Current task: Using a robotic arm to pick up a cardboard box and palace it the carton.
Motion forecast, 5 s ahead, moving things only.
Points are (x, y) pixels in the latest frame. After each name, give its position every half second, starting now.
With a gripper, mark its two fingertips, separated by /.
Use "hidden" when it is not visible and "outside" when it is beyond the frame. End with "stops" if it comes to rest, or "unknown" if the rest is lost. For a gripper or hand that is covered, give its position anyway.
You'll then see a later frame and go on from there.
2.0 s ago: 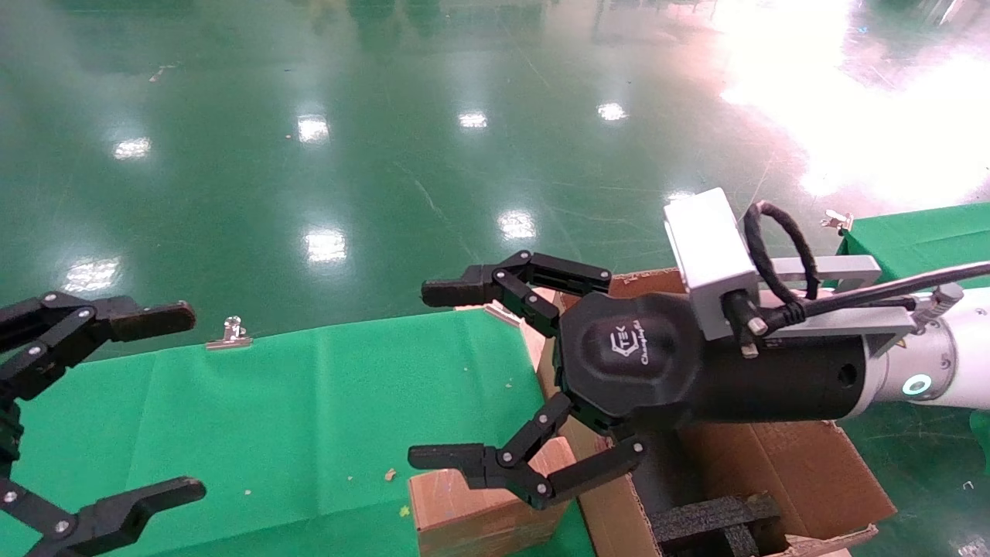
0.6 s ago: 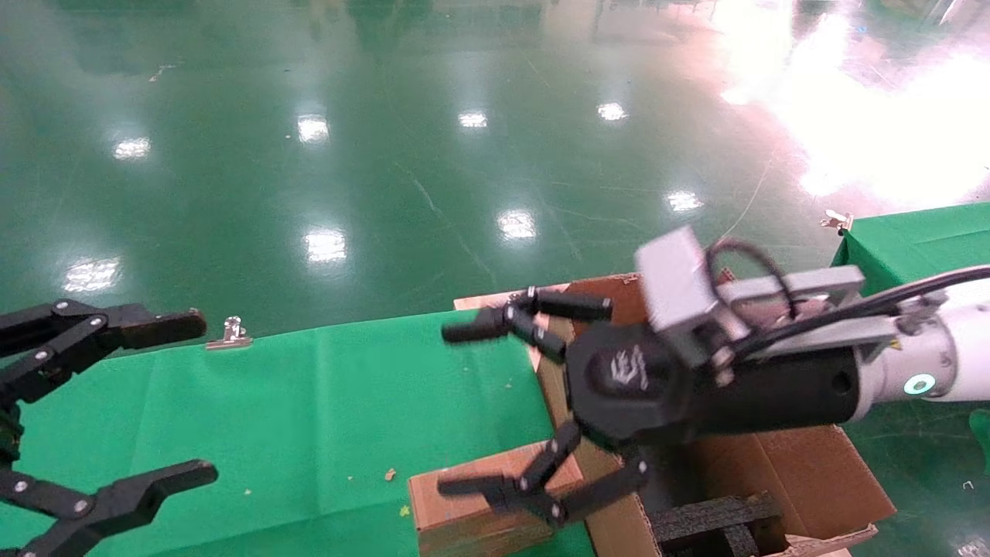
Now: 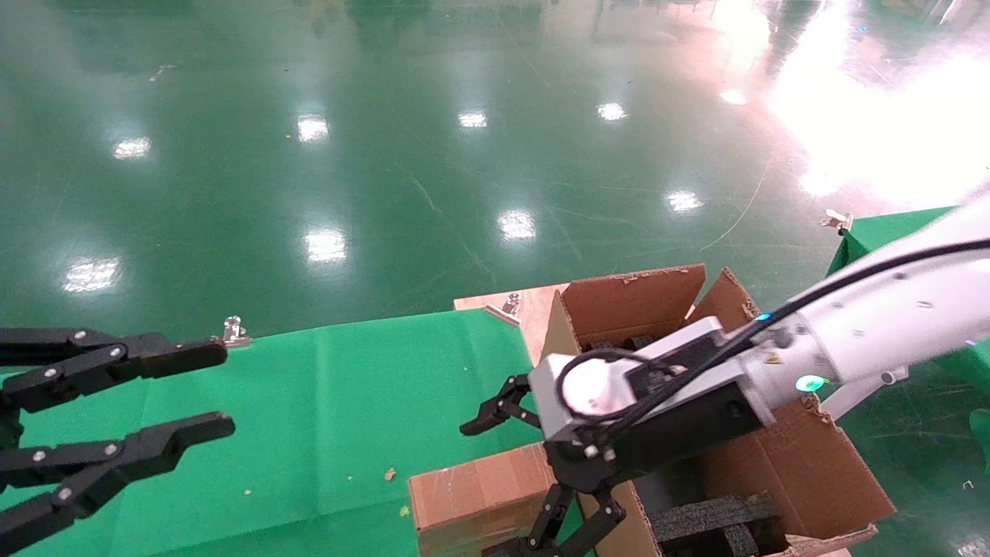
small brown cardboard box: (493, 504) (493, 504) (493, 504) (493, 504) (493, 508) (509, 446) (529, 367) (549, 288) (733, 265) (781, 379) (795, 360)
robot's left gripper: (100, 466)/(97, 385) (108, 439)/(107, 406) (107, 446)/(105, 400) (92, 481)/(89, 375) (68, 516)/(67, 357) (63, 523)/(62, 354) stops
robot's right gripper: (488, 540)/(470, 442) (507, 531)/(479, 449) (523, 527)/(487, 455) (528, 527)/(489, 459) (521, 525)/(489, 467) (507, 515)/(489, 482) (465, 434)/(457, 414) (547, 288)/(543, 269) (730, 260)/(729, 243) (798, 342)/(799, 327) (804, 343)/(810, 333)

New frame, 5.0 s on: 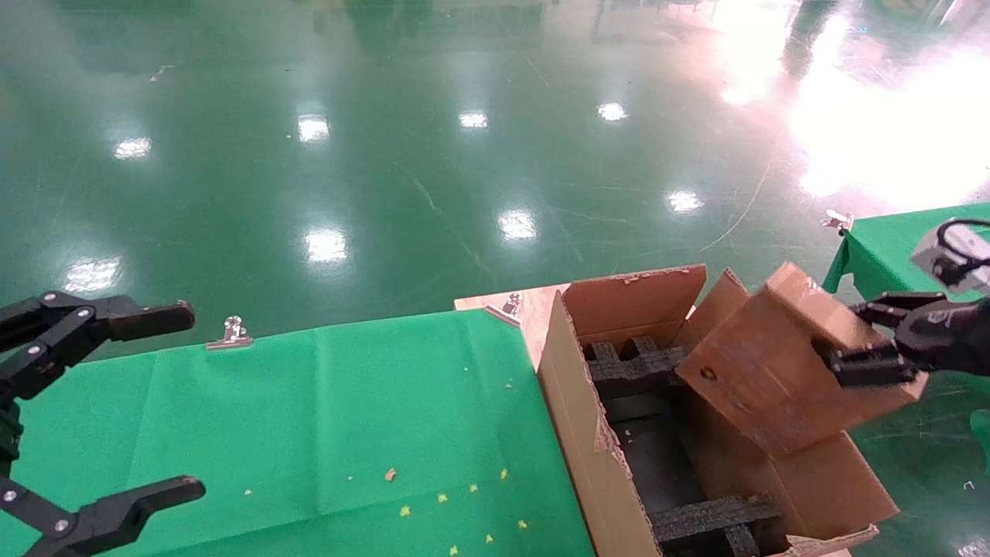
small brown cardboard box: (795, 360) (776, 358) (768, 359) (778, 369) (776, 390) (764, 399) (751, 406) (742, 413) (737, 422) (736, 430) (735, 433)
robot's right gripper: (804, 343)/(810, 333) (795, 334)/(804, 328) (797, 335)/(806, 330) (802, 346)/(811, 343) (795, 366)/(805, 364) (781, 374)/(791, 371) (760, 380)/(770, 377) (744, 391)/(753, 388) (732, 406)/(742, 403) (733, 426)/(742, 422) (733, 429)/(742, 426)

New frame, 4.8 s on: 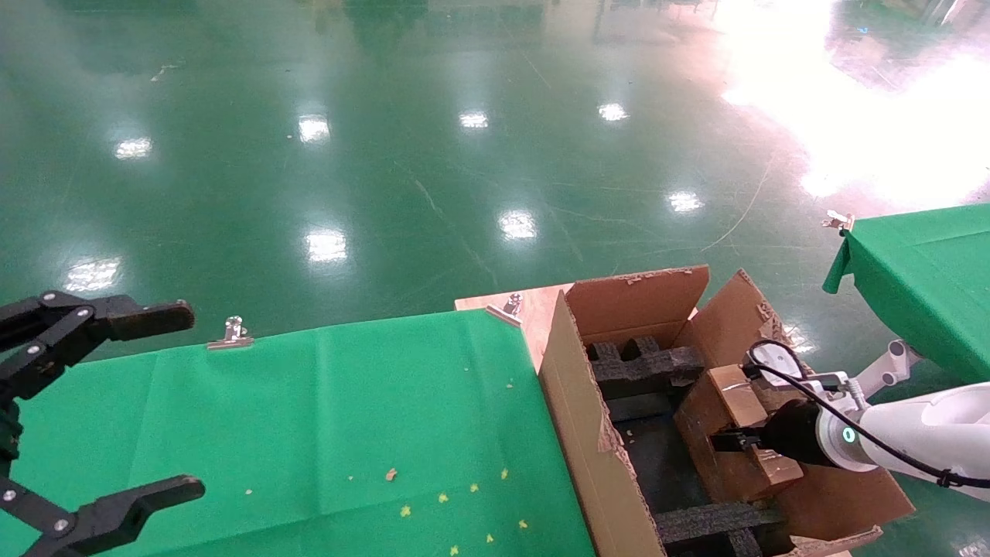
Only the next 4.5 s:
small brown cardboard box: (736, 433) (733, 433) (698, 442) stops
robot's right gripper: (733, 429)/(742, 426) (731, 427)/(744, 422) (714, 397)/(744, 385) (650, 311)/(693, 287) (592, 305)/(634, 264) (604, 273)/(649, 234) (622, 254)/(669, 223) (568, 307)/(609, 275) (466, 363)/(497, 308) (426, 442)/(433, 307)

